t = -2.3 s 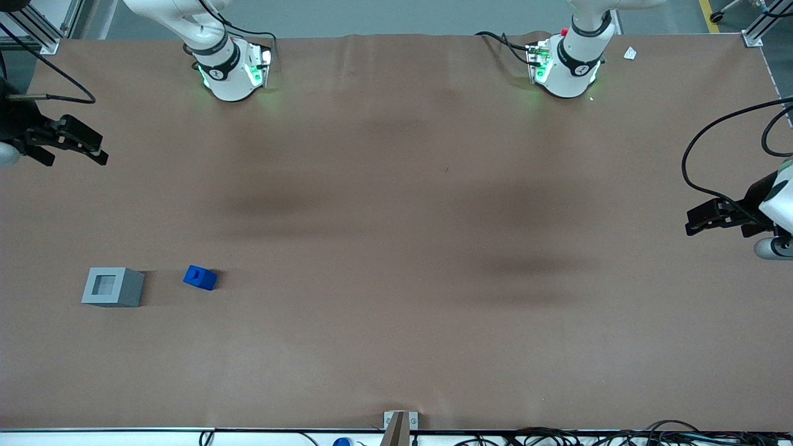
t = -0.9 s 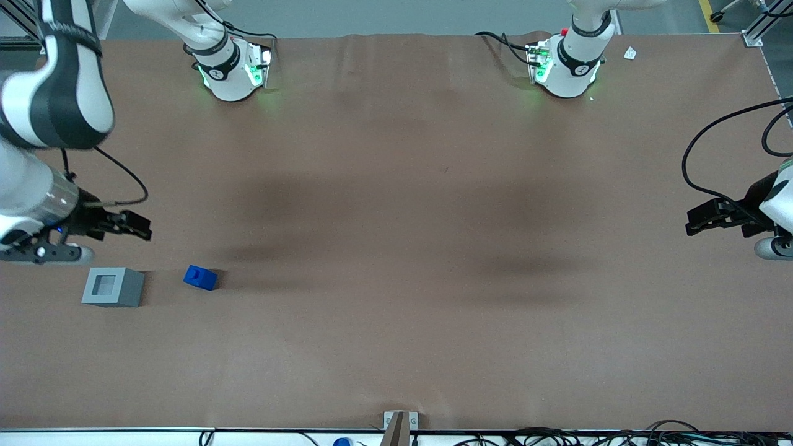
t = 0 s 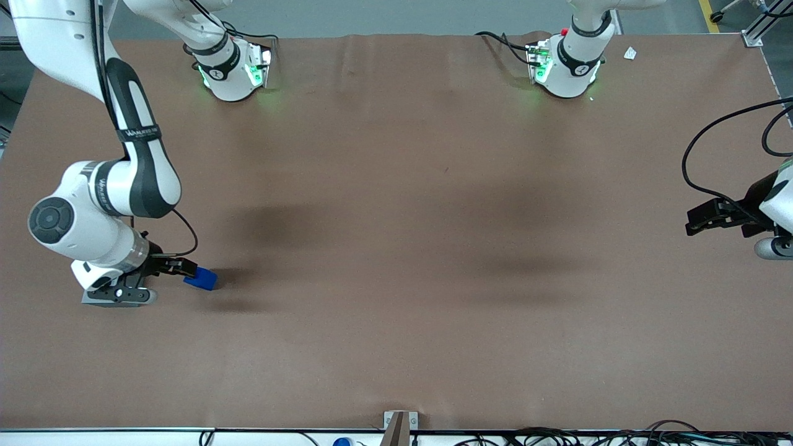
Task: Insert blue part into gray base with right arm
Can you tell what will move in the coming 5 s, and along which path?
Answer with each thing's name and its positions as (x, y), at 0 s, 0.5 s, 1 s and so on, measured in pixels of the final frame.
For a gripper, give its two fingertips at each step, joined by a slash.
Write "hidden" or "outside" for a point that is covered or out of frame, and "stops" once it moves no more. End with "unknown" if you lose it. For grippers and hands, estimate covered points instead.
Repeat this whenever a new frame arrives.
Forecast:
blue part: (201, 278) (201, 278) (201, 278) (188, 278) (176, 278) (161, 279) (117, 276) (107, 273) (97, 271) (93, 277) (90, 280)
gripper: (160, 273)/(193, 275) (176, 276)/(204, 279) (181, 279)/(205, 282) (187, 280)/(204, 282) (184, 278)/(201, 281) (143, 281)/(162, 284) (93, 280)/(113, 281) (70, 274)/(90, 275) (79, 276)/(99, 276) (74, 282)/(95, 283) (71, 284)/(91, 285)

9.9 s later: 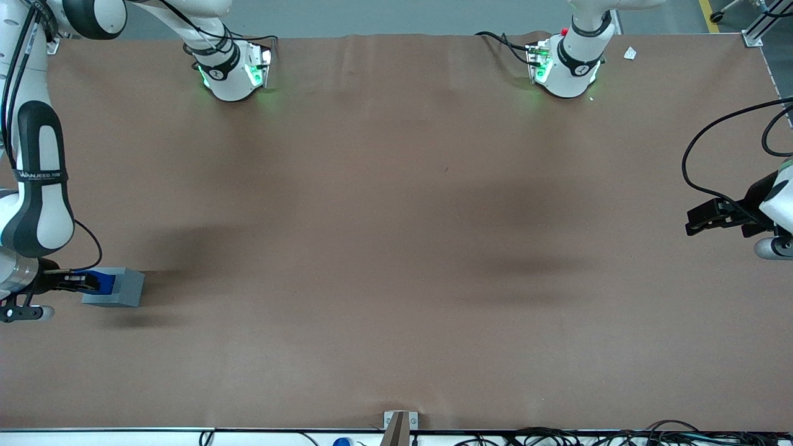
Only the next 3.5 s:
gripper: (79, 288)/(99, 288) (79, 288)/(99, 288) (83, 289)/(102, 288) (77, 289)/(105, 288) (62, 284)/(101, 282) (63, 223)/(106, 223) (62, 173)/(107, 170) (62, 144)/(108, 141)

